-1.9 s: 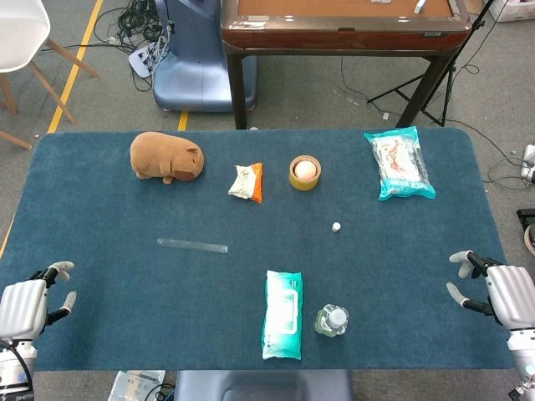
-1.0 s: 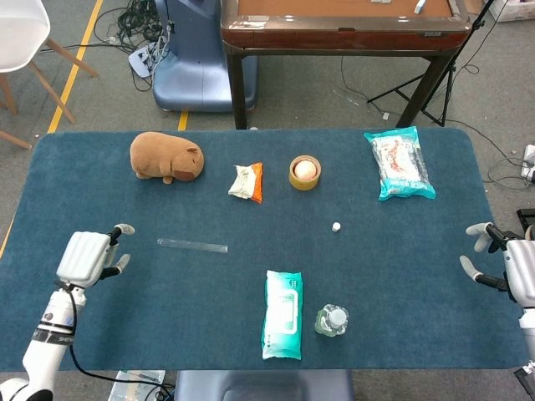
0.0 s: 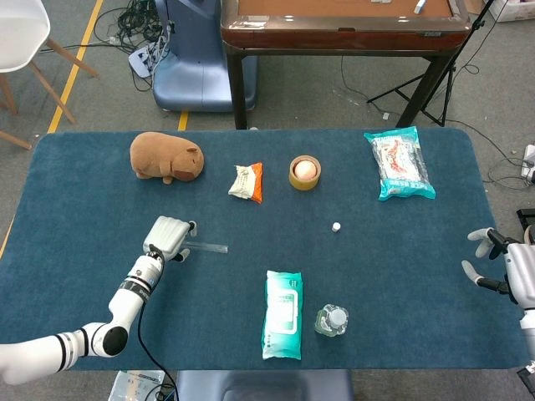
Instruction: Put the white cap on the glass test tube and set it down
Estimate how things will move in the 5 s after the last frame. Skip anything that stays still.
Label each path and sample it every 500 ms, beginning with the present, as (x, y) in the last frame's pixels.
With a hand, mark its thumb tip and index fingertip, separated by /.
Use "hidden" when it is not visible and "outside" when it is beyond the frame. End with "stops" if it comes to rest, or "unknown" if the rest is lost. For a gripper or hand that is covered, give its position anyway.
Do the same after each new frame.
glass test tube: (193, 246) (193, 246) (193, 246) (193, 247) (192, 248) (191, 251) (191, 252) (190, 256) (188, 257) stops
left robot hand: (187, 251)/(194, 234) (194, 253)/(199, 239) (198, 253)/(202, 241) (199, 253)/(202, 243) (199, 254)/(201, 244) (199, 258)/(201, 247) (199, 259)/(201, 248) (198, 262)/(200, 251) (196, 265)/(199, 254) stops
right robot hand: (464, 262)/(469, 237) (470, 265)/(476, 240) (474, 267)/(480, 242) (478, 269)/(483, 245) (477, 269)/(483, 245) (455, 252)/(459, 229) (403, 236)/(406, 222) (367, 231)/(370, 219) (345, 231)/(348, 220) (334, 229)/(339, 221) (334, 229)/(338, 221)

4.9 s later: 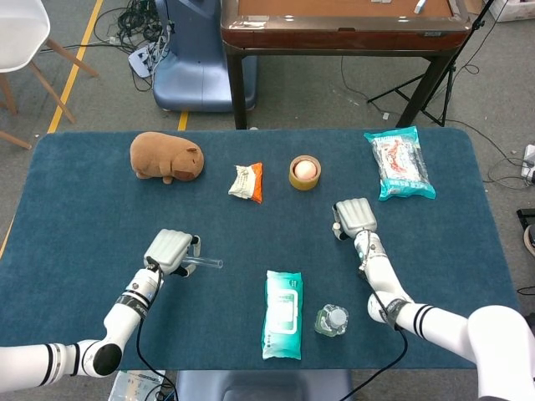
glass test tube: (186, 259) (185, 259) (184, 259) (183, 258) (184, 255) (196, 252) (216, 254) (226, 256) stops
small white cap: (336, 226) (336, 226) (336, 226) (336, 226) (327, 226) (298, 233) (272, 244) (262, 246) (260, 247) stops
left robot hand: (194, 266)/(196, 255) (193, 266)/(196, 255) (193, 266)/(195, 255) (192, 265)/(194, 254) (193, 261)/(195, 251) (205, 259)/(207, 247) (226, 259)/(228, 247) (236, 260)/(238, 249) stops
right robot hand: (334, 229)/(338, 221) (334, 229)/(337, 222) (334, 230)/(337, 222) (333, 229)/(336, 222) (323, 229)/(328, 221) (296, 237)/(299, 227) (271, 250)/(272, 237) (262, 253)/(262, 240) (259, 253)/(260, 241) stops

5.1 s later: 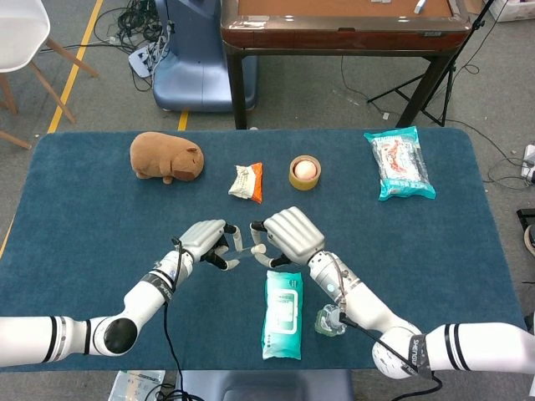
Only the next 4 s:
glass test tube: (226, 257) (226, 256) (221, 253) (206, 245) (198, 240) stops
small white cap: (258, 250) (260, 248) (257, 249) (242, 249) (235, 246) stops
left robot hand: (238, 261)/(240, 250) (238, 261)/(239, 249) (230, 258)/(232, 247) (213, 252)/(215, 241) (204, 247)/(207, 237) (203, 248)/(208, 230) (200, 245)/(207, 218) (137, 242)/(141, 209) (89, 273)/(88, 238)
right robot hand: (257, 255)/(257, 243) (259, 255)/(250, 232) (262, 261)/(245, 222) (300, 248)/(286, 204) (326, 242)/(315, 197) (335, 242)/(326, 197) (354, 239)/(347, 193) (417, 243)/(420, 196) (449, 267)/(457, 221)

